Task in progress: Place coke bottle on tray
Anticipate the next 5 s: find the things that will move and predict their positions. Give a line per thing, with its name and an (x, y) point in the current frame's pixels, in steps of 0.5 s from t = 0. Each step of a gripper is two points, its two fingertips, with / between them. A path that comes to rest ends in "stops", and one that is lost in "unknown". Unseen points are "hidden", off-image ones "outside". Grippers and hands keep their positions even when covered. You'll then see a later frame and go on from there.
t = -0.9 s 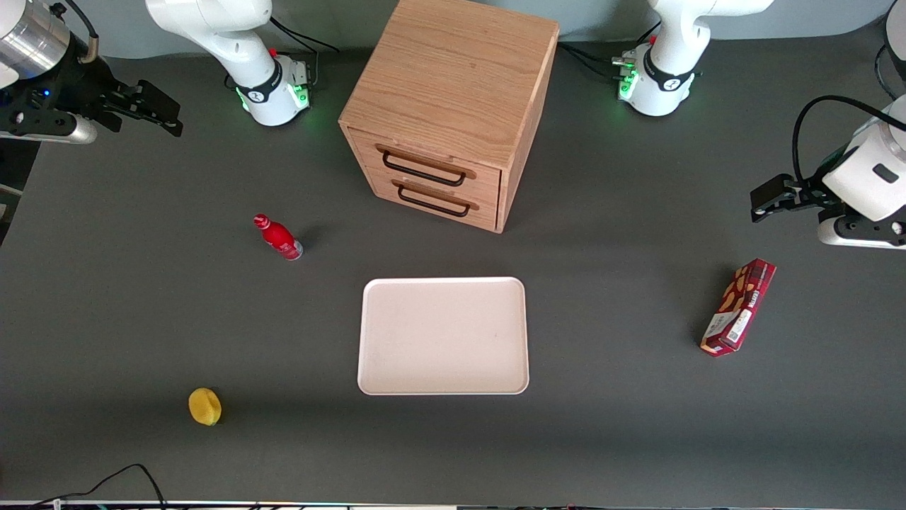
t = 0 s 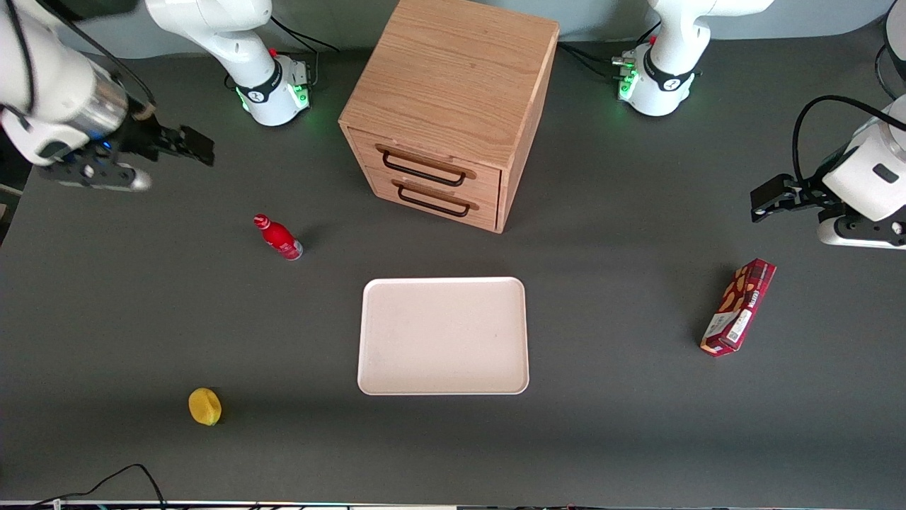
red coke bottle: (280, 239) (280, 239) (280, 239) (280, 239) (282, 240) (275, 237) (267, 236) (307, 276) (364, 333) (370, 341) (376, 349)
gripper: (164, 160)/(214, 165) (237, 221)/(275, 224) (248, 219)/(281, 222) (254, 220)/(282, 223) (264, 222)/(277, 222) (262, 218)/(275, 219) (228, 202)/(244, 202) (290, 256)/(305, 260) (356, 324)/(369, 331) (366, 334)/(380, 342) (327, 304)/(368, 325)

